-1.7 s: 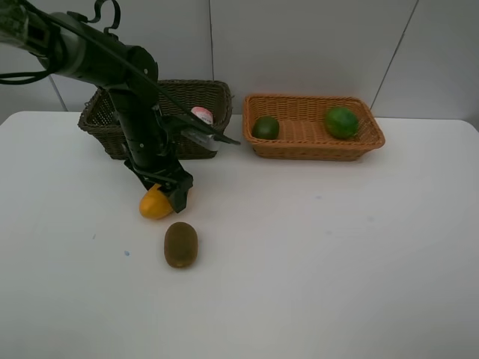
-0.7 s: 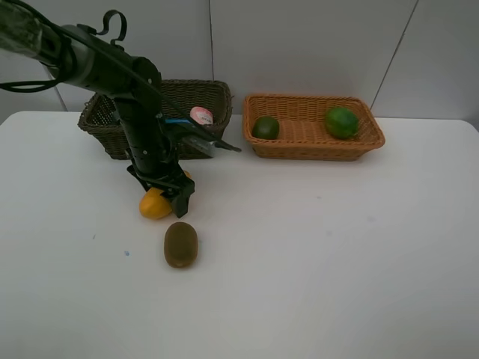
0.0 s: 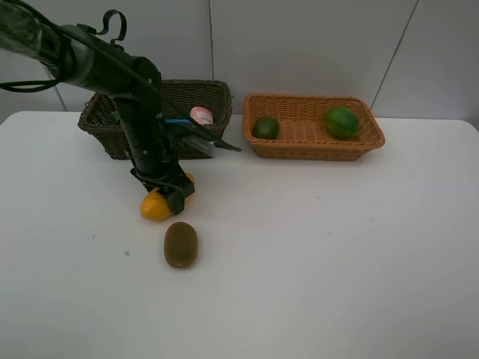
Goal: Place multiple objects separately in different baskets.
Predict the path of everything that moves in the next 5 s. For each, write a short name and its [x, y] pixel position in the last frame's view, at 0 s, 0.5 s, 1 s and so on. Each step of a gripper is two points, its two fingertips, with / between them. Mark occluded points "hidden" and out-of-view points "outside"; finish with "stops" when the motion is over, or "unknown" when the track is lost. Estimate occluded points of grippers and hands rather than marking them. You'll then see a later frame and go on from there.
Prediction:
yellow mango: [168, 197] [167, 188] [182, 132] [212, 82] [247, 77] [272, 82] [276, 85] [280, 88] [289, 101] [299, 124] [299, 123]
black two-finger gripper: [176, 214]/[156, 195] [176, 206]/[156, 188] [193, 147]/[172, 130] [224, 98]/[203, 83] [261, 94]/[241, 79] [287, 99]/[267, 83] [291, 102]/[272, 85] [296, 105]/[276, 88] [300, 108]/[276, 87] [303, 109]/[270, 82] [297, 111]/[262, 91]

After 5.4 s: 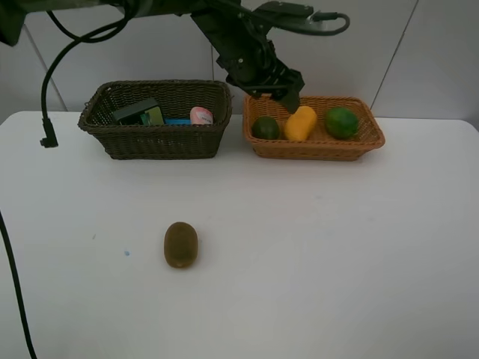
black two-finger gripper: [293, 113]/[256, 98] [270, 131]/[226, 118] [247, 150]/[196, 139] [212, 199]/[153, 192] [204, 229]/[145, 228] [206, 249]/[151, 253] [206, 250]/[152, 254] [205, 255]/[151, 260] [205, 255]/[152, 260] [203, 254]/[155, 259] [197, 255]/[161, 259]

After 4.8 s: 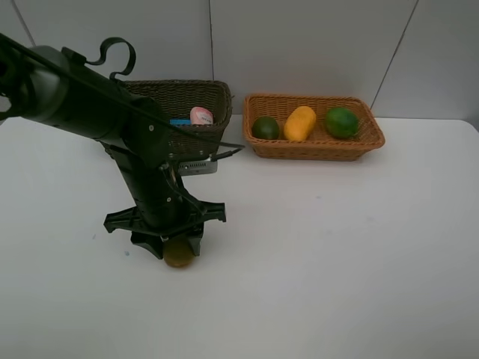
brown kiwi: [179, 245] [178, 245] [180, 241] [188, 219] [204, 186] [242, 119] [271, 82] [291, 78] [298, 83] [297, 93] [296, 102]
black two-finger gripper: [197, 255]/[161, 259] [197, 256]/[161, 259] [199, 251]/[162, 253] [207, 228]/[169, 230] [222, 196]/[185, 195] [256, 129]/[224, 125] [284, 92]/[255, 86] [305, 87]/[277, 80] [312, 91]/[284, 83] [312, 99]/[283, 91] [310, 107]/[281, 98]

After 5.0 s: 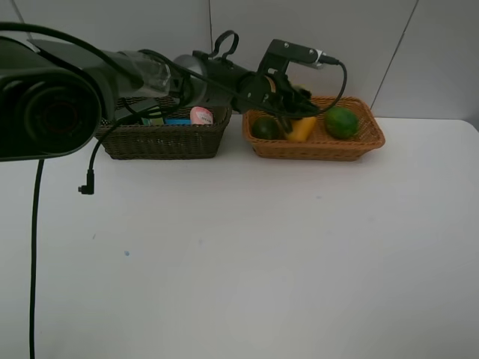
brown kiwi: [296, 102] [290, 106] [285, 110] [279, 114] stops
black two-finger gripper: [311, 107]/[283, 99] [291, 105]/[259, 94] [271, 104]/[235, 88] [251, 103]/[211, 83] [228, 71]/[180, 53] [205, 39]/[149, 22] outside outside outside outside outside

